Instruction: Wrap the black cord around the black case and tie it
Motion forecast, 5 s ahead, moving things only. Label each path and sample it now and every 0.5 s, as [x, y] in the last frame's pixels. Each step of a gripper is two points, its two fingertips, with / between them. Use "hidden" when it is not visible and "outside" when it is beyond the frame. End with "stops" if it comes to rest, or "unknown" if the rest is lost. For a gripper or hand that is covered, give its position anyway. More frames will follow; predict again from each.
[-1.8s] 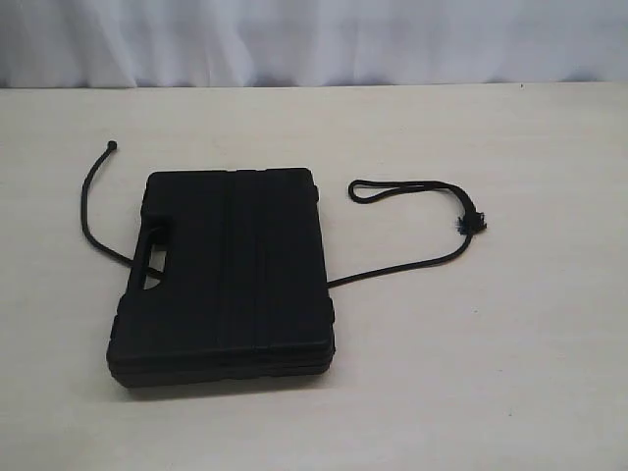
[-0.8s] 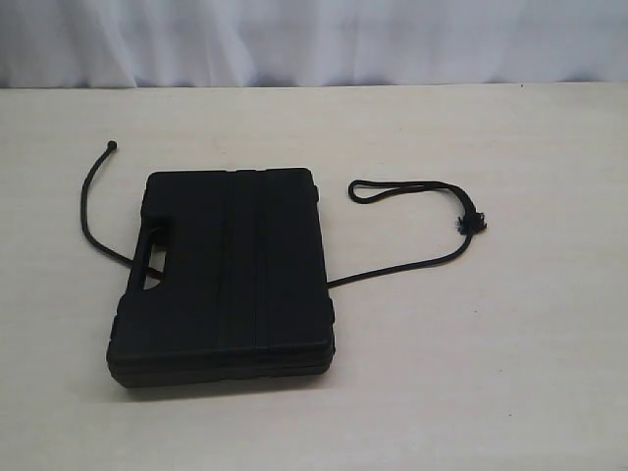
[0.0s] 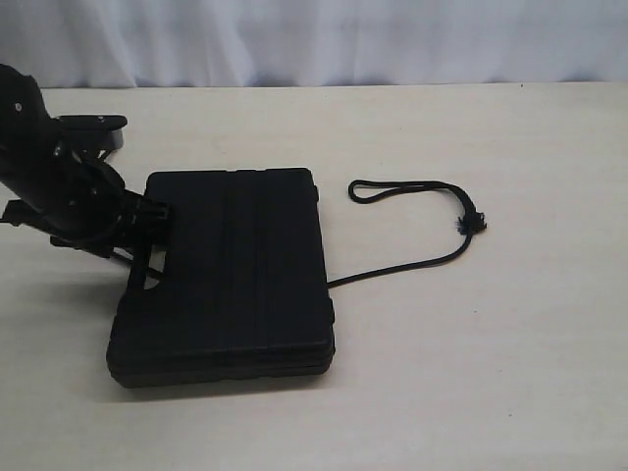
black plastic case: [226, 276] [223, 273] [228, 254] [235, 239] [252, 236] [274, 234] [285, 230] [286, 230] [288, 227] [291, 222] [267, 207]
robot's left gripper: [109, 250]/[143, 251] [131, 260]/[158, 260] [157, 209]/[172, 208] [164, 175]/[183, 174] [199, 170]/[218, 165] [217, 163]/[235, 156] [235, 158]/[253, 149] [237, 158]/[254, 148] [237, 151]/[255, 144] [222, 104]/[259, 94] [74, 34]/[126, 36]
robot's right gripper: outside outside outside [569, 177]/[572, 174] [391, 165]/[395, 161] [379, 197]/[383, 193] [246, 340]/[314, 273] [229, 342]/[311, 279] [246, 310]/[307, 275] [247, 304]/[312, 273] [211, 268]/[283, 257]

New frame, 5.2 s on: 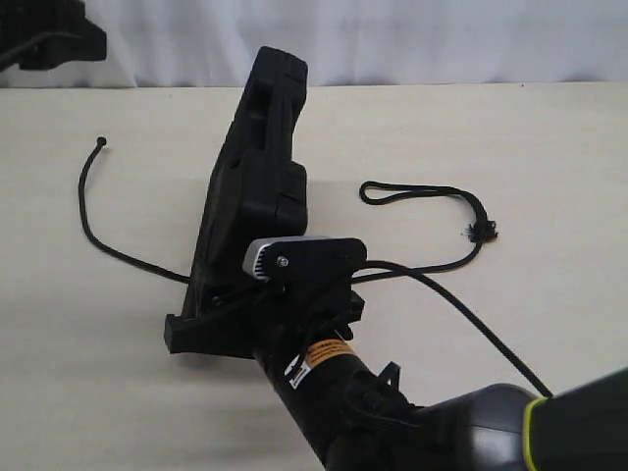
black plastic case: [249, 206] [240, 212] [239, 209] [237, 205] [233, 205] [225, 209] [208, 211] [203, 211] [193, 209] stops
robot's left gripper: [50, 48]/[105, 47] [30, 174]/[84, 175] [35, 245]/[91, 268] [79, 244]/[129, 278] [78, 230]/[130, 271] [125, 281]/[166, 323] [122, 260]/[165, 299] [124, 259]/[168, 299] [159, 302]/[194, 352] [153, 299]/[190, 346] [147, 305]/[185, 348]
robot's right gripper: [200, 267]/[267, 262] [196, 280]/[263, 270] [195, 275]/[261, 267] [191, 270]/[258, 262] [188, 265]/[257, 252] [195, 288]/[261, 270] [177, 295]/[250, 267] [152, 262]/[243, 229] [152, 234]/[231, 213] [157, 231]/[235, 215] [158, 230]/[236, 215]

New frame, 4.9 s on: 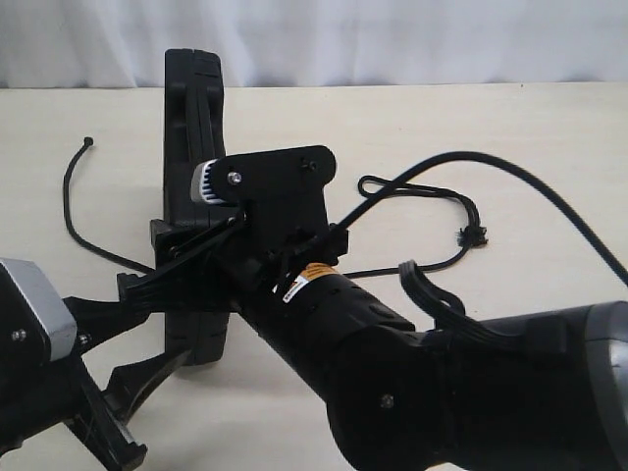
black plastic case: [196, 208] [196, 208] [196, 208] [195, 208] [195, 208] [194, 208] [194, 208] [194, 208] [195, 207] [197, 203] [186, 200]
robot's left gripper: [151, 308]/[188, 351] [104, 275]/[148, 318] [95, 246]/[163, 303] [137, 307]/[188, 414] [115, 293]/[177, 379] [117, 276]/[180, 356] [120, 253]/[182, 341] [136, 270]/[192, 370] [91, 255]/[160, 341] [159, 314]/[215, 388] [136, 264]/[203, 324]
robot's right gripper: [158, 231]/[236, 216] [159, 229]/[237, 214] [161, 228]/[237, 214] [160, 229]/[237, 216] [161, 228]/[237, 214] [161, 228]/[237, 214] [161, 228]/[237, 214] [161, 228]/[237, 214] [163, 225]/[238, 211] [169, 211]/[243, 201] [173, 210]/[239, 224]

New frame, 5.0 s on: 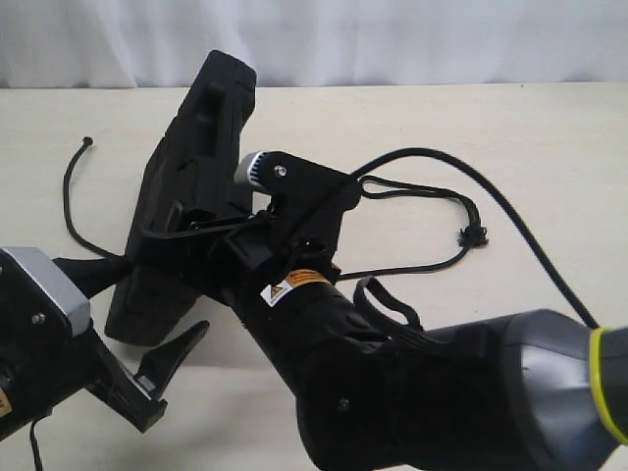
black plastic case: [186, 200] [169, 208] [188, 214] [208, 220] [219, 224] [217, 222] [216, 221] [216, 221] [216, 221] [217, 221] [229, 223]
black cord with loop: [293, 233] [289, 233] [302, 236] [314, 239] [322, 240] [322, 240] [319, 247] [307, 259] [296, 269] [282, 270] [265, 264]
robot's left gripper: [136, 264]/[203, 324] [128, 232]/[197, 288] [134, 247]/[195, 301] [172, 255]/[220, 322] [173, 255]/[221, 322] [173, 255]/[222, 321] [172, 255]/[222, 321] [172, 255]/[222, 321] [172, 255]/[222, 321] [172, 256]/[222, 322] [186, 264]/[228, 337]
robot's right gripper: [173, 210]/[239, 224] [144, 208]/[210, 228] [146, 210]/[210, 230] [300, 88]/[395, 86] [402, 90]/[417, 90] [459, 195]/[491, 171] [462, 203]/[465, 201] [416, 224]/[420, 223] [400, 223]/[404, 222] [367, 233]/[371, 233] [316, 186]/[319, 187]

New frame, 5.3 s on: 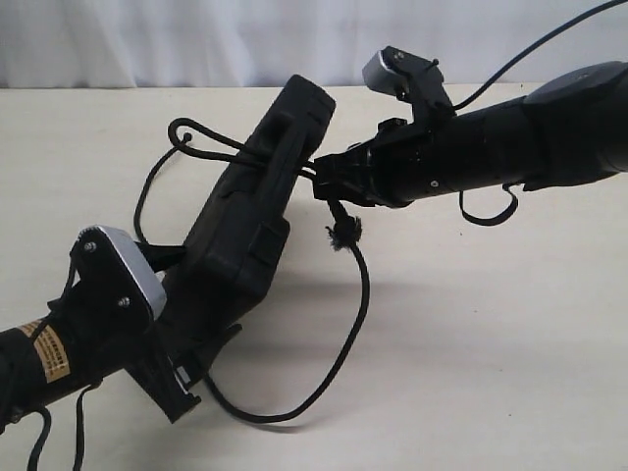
black plastic case: [235, 224] [242, 235] [240, 235] [240, 235] [240, 235] [240, 235] [243, 243] [255, 267] [267, 290] stops
black cord with loop: [254, 260] [254, 258] [254, 258] [254, 258] [254, 258] [255, 257] [256, 259] [253, 265] [250, 272] [250, 273] [245, 276]
robot's left gripper: [187, 259]/[236, 328] [191, 259]/[240, 341] [176, 273]/[228, 369] [47, 137]/[136, 157] [127, 128]/[211, 142] [207, 139]/[244, 135] [217, 136]/[219, 136] [220, 142]/[222, 141] [240, 160]/[242, 160] [235, 161]/[237, 161] [232, 158]/[236, 159]
robot's right gripper: [316, 188]/[320, 188] [317, 189]/[320, 189] [317, 189]/[320, 189] [317, 189]/[320, 189] [317, 189]/[320, 189] [317, 189]/[320, 189] [306, 203]/[347, 200] [371, 190]/[418, 175] [309, 255]/[334, 200] [310, 249]/[330, 216] [320, 234]/[323, 230]

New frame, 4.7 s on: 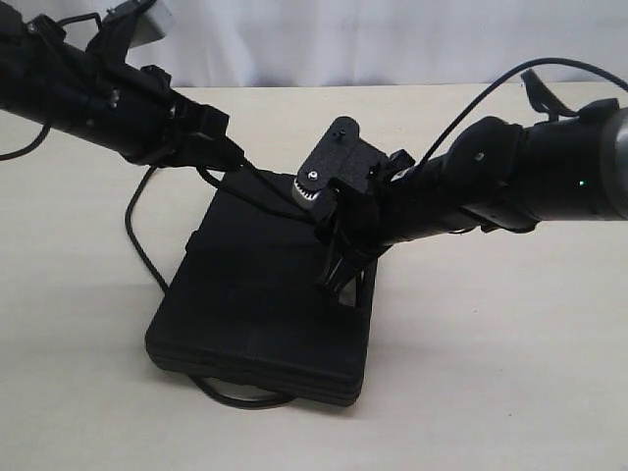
black cord with loop: [250, 274] [242, 278] [242, 277] [242, 276] [244, 269] [246, 257] [241, 234] [236, 236] [242, 245] [250, 243] [251, 243]
robot's left gripper: [235, 160]/[237, 160] [207, 160]/[235, 167] [115, 97]/[155, 114] [119, 169]/[156, 177] [147, 146]/[179, 157] [170, 140]/[171, 141] [157, 55]/[158, 56] [158, 146]/[158, 147] [207, 157]/[207, 158] [226, 146]/[226, 147] [229, 143]/[229, 145]
robot's right gripper: [319, 236]/[324, 228] [320, 230]/[322, 227] [319, 228]/[322, 224] [319, 228]/[322, 224] [320, 224]/[323, 221] [320, 223]/[323, 220] [319, 205]/[322, 202] [339, 201]/[342, 199] [336, 205]/[339, 203] [313, 218]/[349, 199] [253, 119]/[299, 110]

